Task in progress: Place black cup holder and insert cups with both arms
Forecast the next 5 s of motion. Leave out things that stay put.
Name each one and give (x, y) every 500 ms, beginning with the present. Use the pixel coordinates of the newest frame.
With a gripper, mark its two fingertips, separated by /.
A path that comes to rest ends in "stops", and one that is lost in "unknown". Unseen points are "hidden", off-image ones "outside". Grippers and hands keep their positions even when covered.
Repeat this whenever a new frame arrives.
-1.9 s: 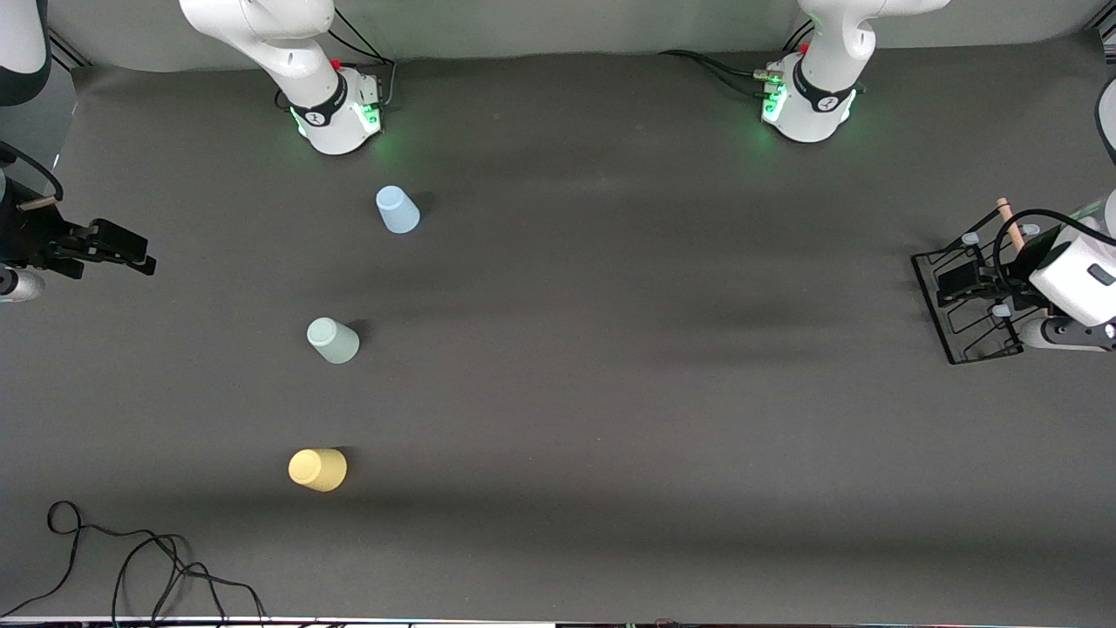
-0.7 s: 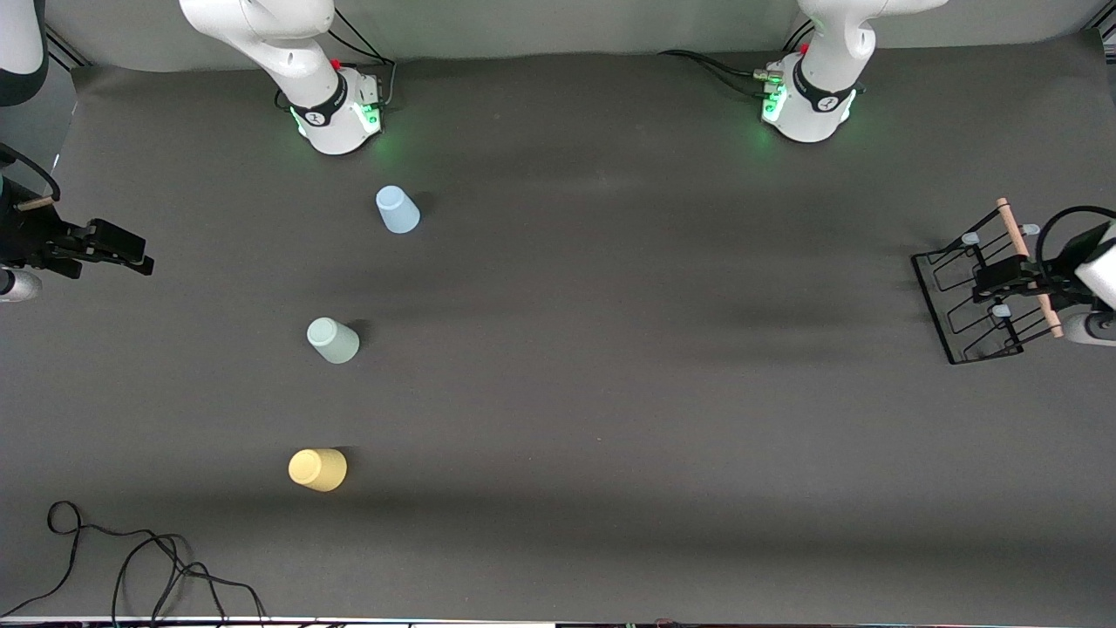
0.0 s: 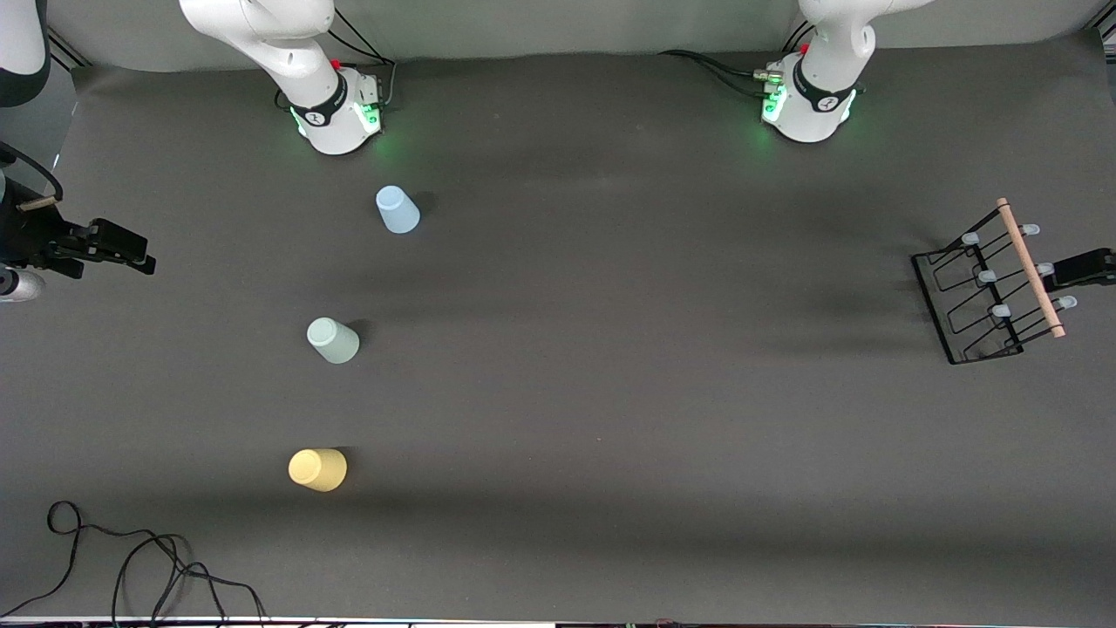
black wire cup holder with wooden handle: (989, 290) (989, 290) (989, 290) (989, 290) (989, 289) (1010, 291) (922, 305) (747, 294) (636, 291) (567, 303) (551, 305)
robot's left gripper: (1051, 285)/outside (1071, 283)/outside (1034, 295)/(1087, 294) (1016, 292)/(1063, 291) (1027, 291)/(1041, 291) (1046, 291)/(1056, 292) (969, 301)/(981, 302) (755, 292)/(765, 292) (610, 282)/(619, 281) (551, 288)/(569, 287) (587, 288)/(645, 282)
robot's right gripper: (85, 272)/(151, 268) (86, 272)/(152, 268) (86, 272)/(152, 268) (88, 273)/(154, 269) (88, 273)/(154, 270) (89, 273)/(155, 270) (164, 277)/(227, 270) (199, 291)/(257, 284) (268, 328)/(316, 324) (302, 343)/(347, 340) (307, 341)/(350, 338)

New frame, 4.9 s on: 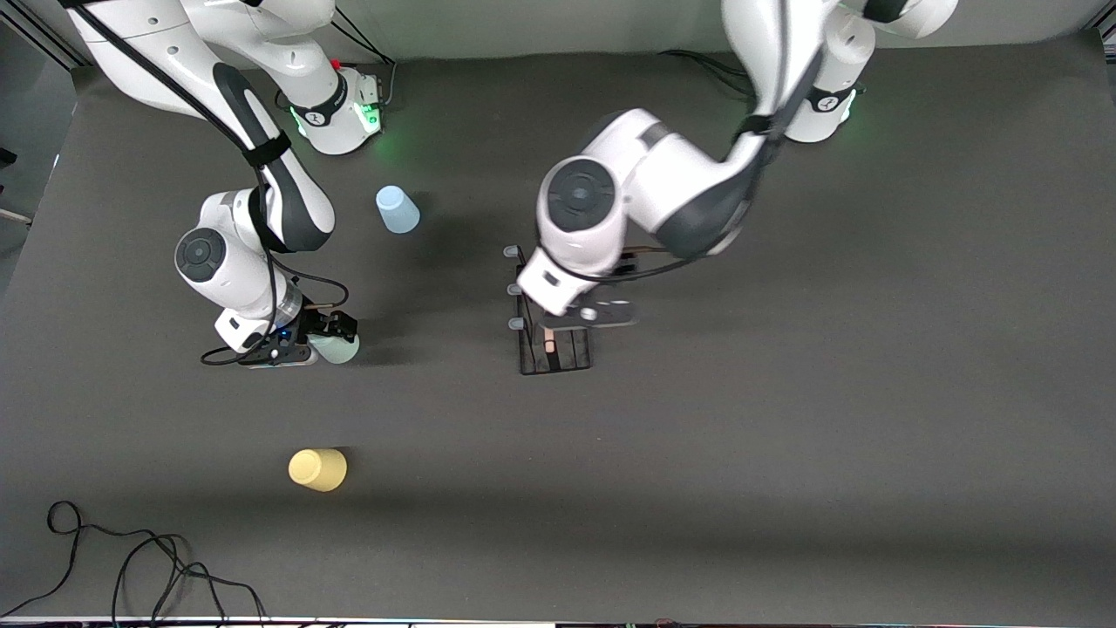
pale green cup: (333, 340) (335, 340) (284, 311) (354, 274) (432, 237) (490, 223) (507, 245) (513, 259) stops
robot's left gripper: (559, 286)/(609, 282) (777, 286)/(849, 286) (948, 288)/(1022, 288) (944, 274)/(1016, 275) (959, 272)/(1035, 273) (954, 278)/(1024, 278) stops
robot's right gripper: (306, 342)/(350, 339) (315, 337)/(345, 335) (264, 311)/(300, 308) (218, 240)/(258, 251) (408, 187)/(439, 213) (476, 207)/(502, 234) (493, 227)/(516, 252) (501, 236)/(522, 260) (488, 218)/(520, 256) (398, 238)/(443, 274) (224, 344)/(281, 355)

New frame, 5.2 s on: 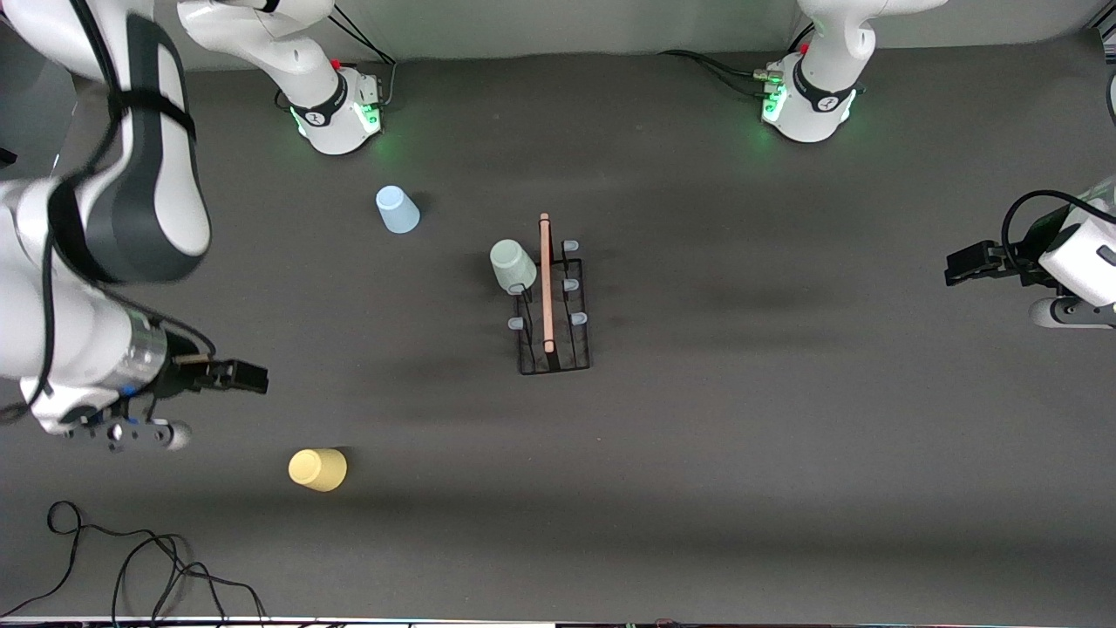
yellow cup: (317, 469) (317, 469) (313, 472) (308, 475) (274, 441) (309, 344) (414, 292) (499, 297) (510, 322) (512, 337) (514, 339)
robot's right gripper: (203, 387)/(263, 389) (243, 454)/(300, 452) (276, 471)/(326, 468) (288, 472)/(326, 468) (246, 437)/(286, 431) (235, 320)/(279, 325) (416, 261)/(452, 284) (481, 282)/(511, 306) (494, 304)/(521, 326) (500, 322)/(525, 344) (486, 302)/(525, 337)

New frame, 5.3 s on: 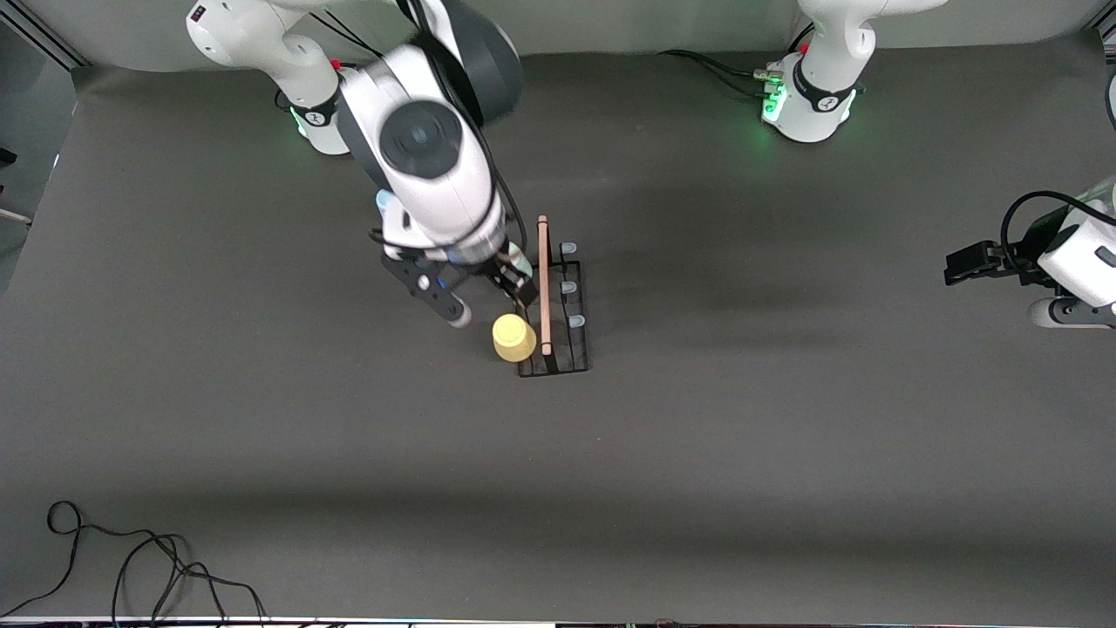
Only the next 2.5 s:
robot's right gripper: (474, 261)/(519, 297) (356, 234)/(415, 260) (172, 247)/(238, 252) (91, 260)/(158, 257) stops

